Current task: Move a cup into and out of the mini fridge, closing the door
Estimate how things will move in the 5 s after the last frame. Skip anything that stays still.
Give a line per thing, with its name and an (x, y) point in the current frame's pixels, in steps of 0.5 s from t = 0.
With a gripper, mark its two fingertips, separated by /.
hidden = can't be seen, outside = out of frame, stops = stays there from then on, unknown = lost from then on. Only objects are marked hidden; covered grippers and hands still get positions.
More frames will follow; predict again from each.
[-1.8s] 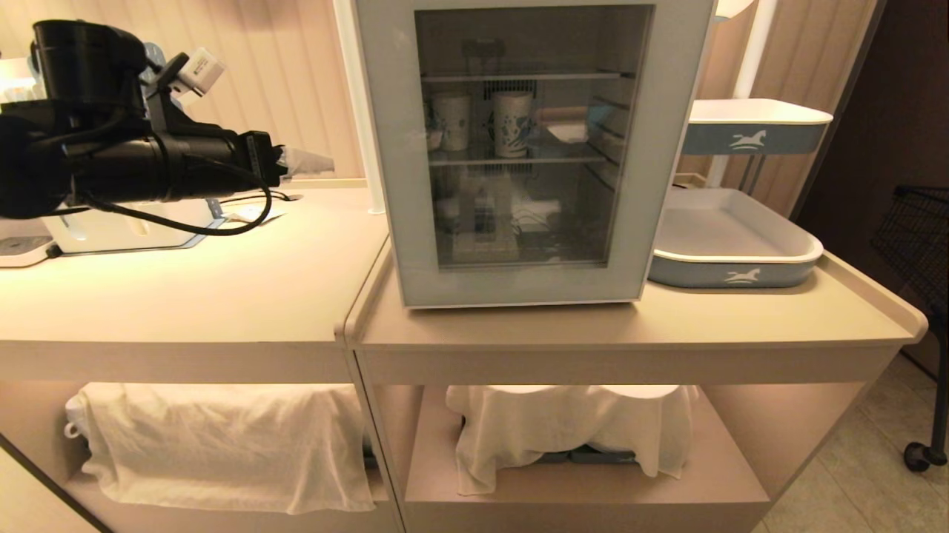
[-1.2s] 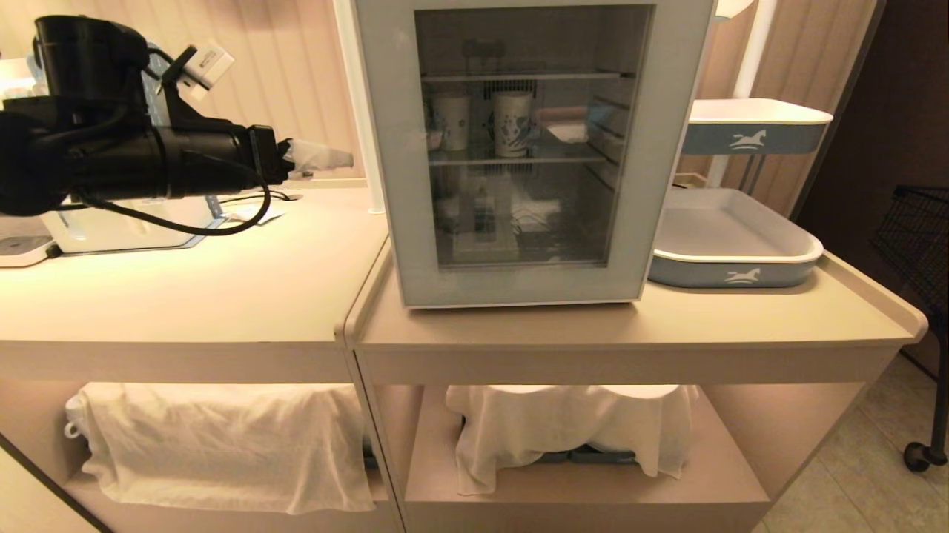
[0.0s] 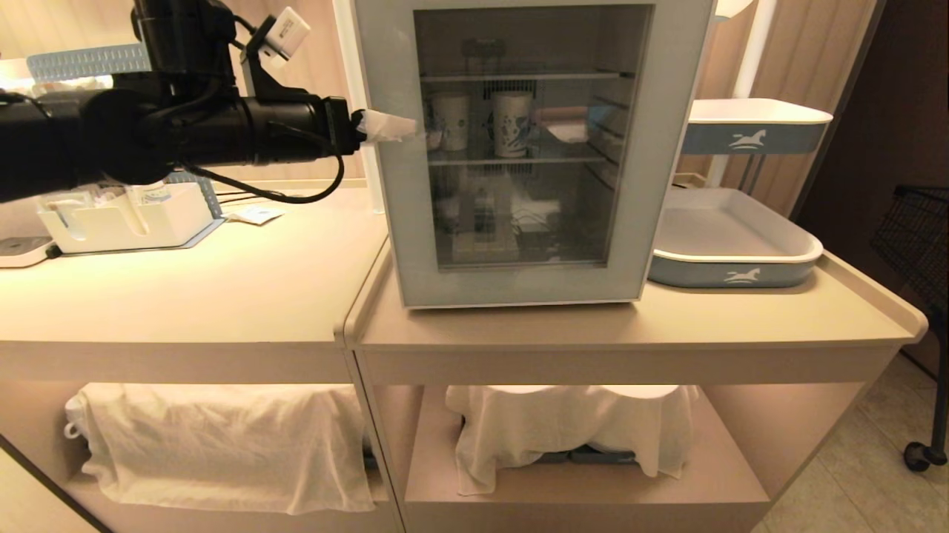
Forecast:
robot's left gripper: (367, 129)/(410, 121) (376, 132)/(421, 125) (376, 145)/(421, 136) (373, 146)/(421, 140) (368, 146)/(419, 149) (365, 147)/(416, 150) (370, 142)/(421, 143) (378, 140)/(430, 141) (385, 143)/(436, 144) (386, 144)/(436, 139) (384, 144)/(433, 133)

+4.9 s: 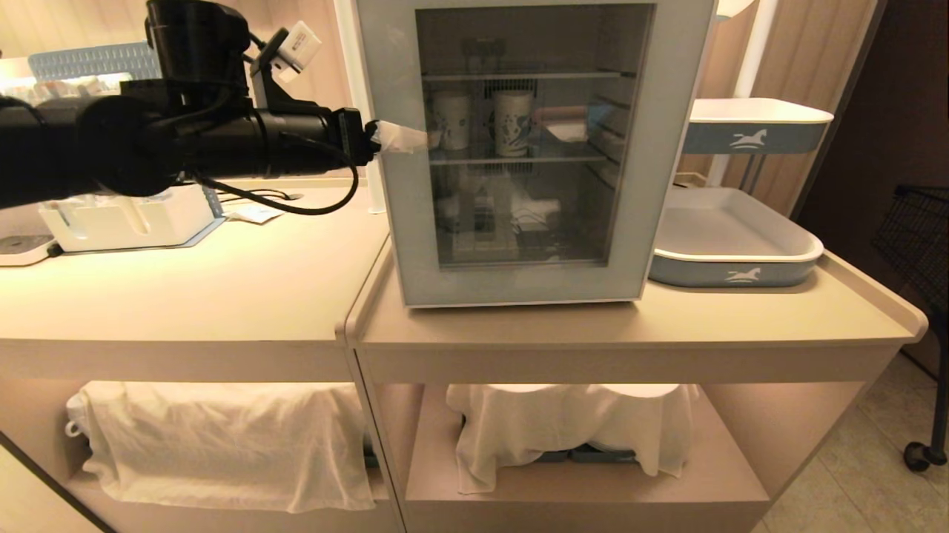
robot's left gripper: (384, 144)/(433, 134) (381, 143)/(430, 131) (349, 148)/(398, 151) (346, 144)/(395, 145) (356, 140)/(404, 141) (367, 143)/(414, 142) (374, 145)/(421, 144) (377, 142)/(424, 140) (381, 142)/(428, 138) (385, 142)/(432, 137) (394, 141)/(441, 127)

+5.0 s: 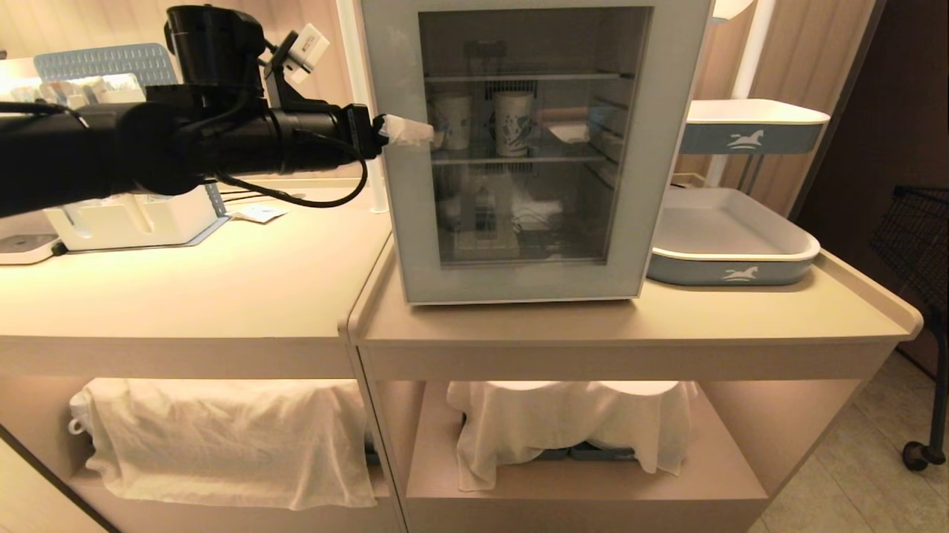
glass mini fridge door: (528, 142) (527, 145) (527, 147) (526, 149) (525, 151) (525, 151) (525, 151) (525, 151) (526, 152) (530, 155) (565, 178)
robot's left gripper: (394, 141)/(441, 127) (396, 142)/(444, 123) (380, 143)/(429, 122) (349, 165)/(395, 144) (298, 193)/(340, 178) (263, 173)/(311, 162) (288, 146)/(307, 143) (342, 151)/(345, 151) (378, 169)/(381, 169) (408, 162)/(411, 162) (460, 149)/(463, 149)

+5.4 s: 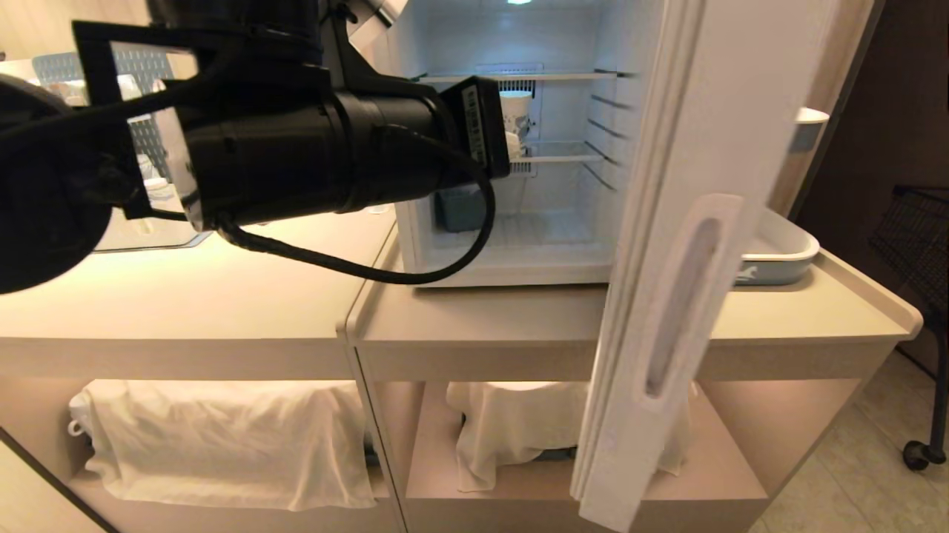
glass mini fridge door: (694, 219) (791, 239) (801, 240) (806, 240) (810, 240) (790, 215) (771, 190) (756, 179) (778, 180) (824, 181) (849, 184)
white patterned paper cup: (512, 124) (512, 124) (512, 124) (512, 124) (512, 124) (510, 120) (507, 116) (507, 115) (526, 114) (575, 112) (613, 111)
robot's left gripper: (508, 136)/(512, 135) (404, 148)/(408, 148) (191, 293)/(194, 294) outside outside stops

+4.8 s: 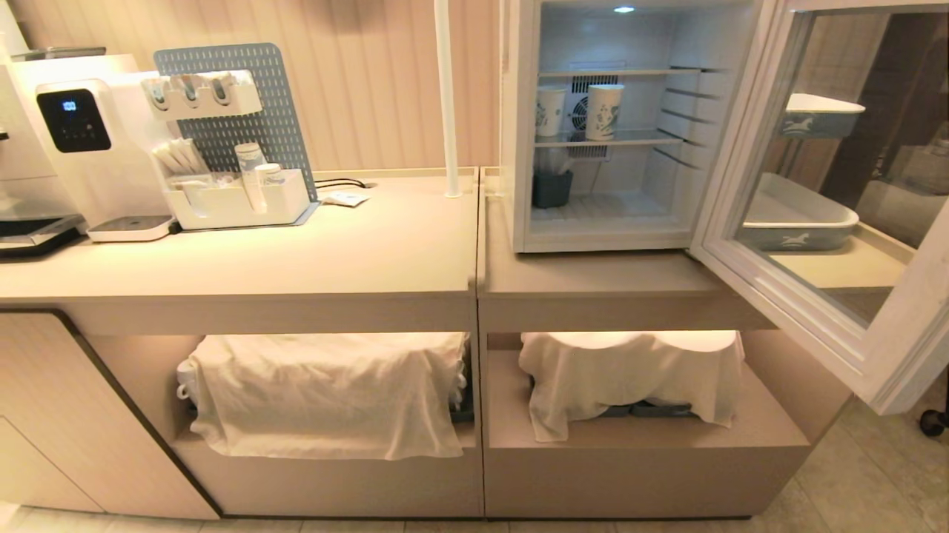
glass mini fridge door: (842, 184) (859, 184) (876, 185) (897, 200) (915, 217) stops
white patterned paper cup: (603, 111) (629, 112) (654, 112) (684, 120) (710, 126) stops
robot's right gripper: outside outside outside outside outside outside outside (785, 162)/(787, 163) (759, 178)/(771, 178) (730, 165)/(775, 165) (703, 152)/(760, 151)

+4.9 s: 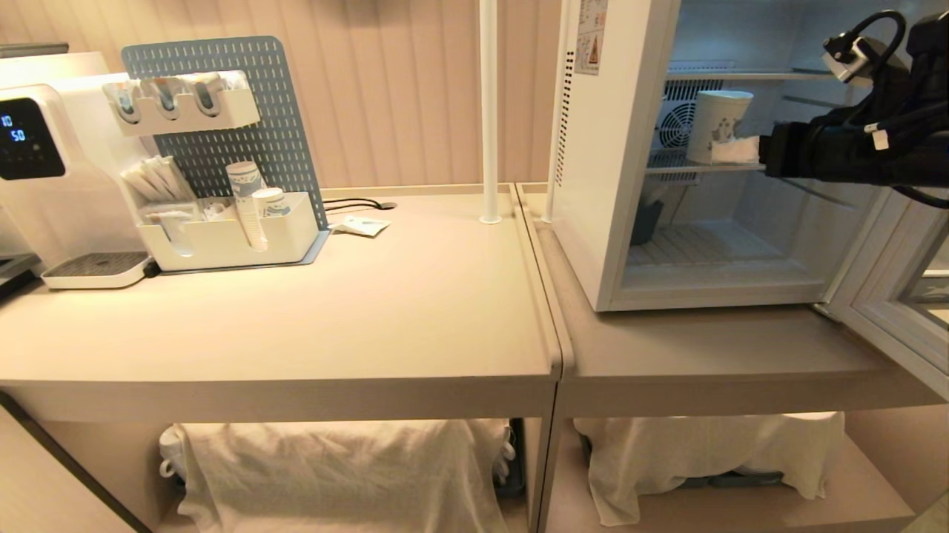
robot's right gripper: (705, 155)/(761, 154) (691, 150)/(751, 149) (695, 138)/(757, 136) (720, 106)/(787, 103) (721, 114)/(787, 110) (712, 125)/(776, 121) (702, 121)/(763, 118) (694, 116)/(755, 113) (706, 117)/(733, 116) (720, 115)/(721, 115) (720, 124)/(721, 123)

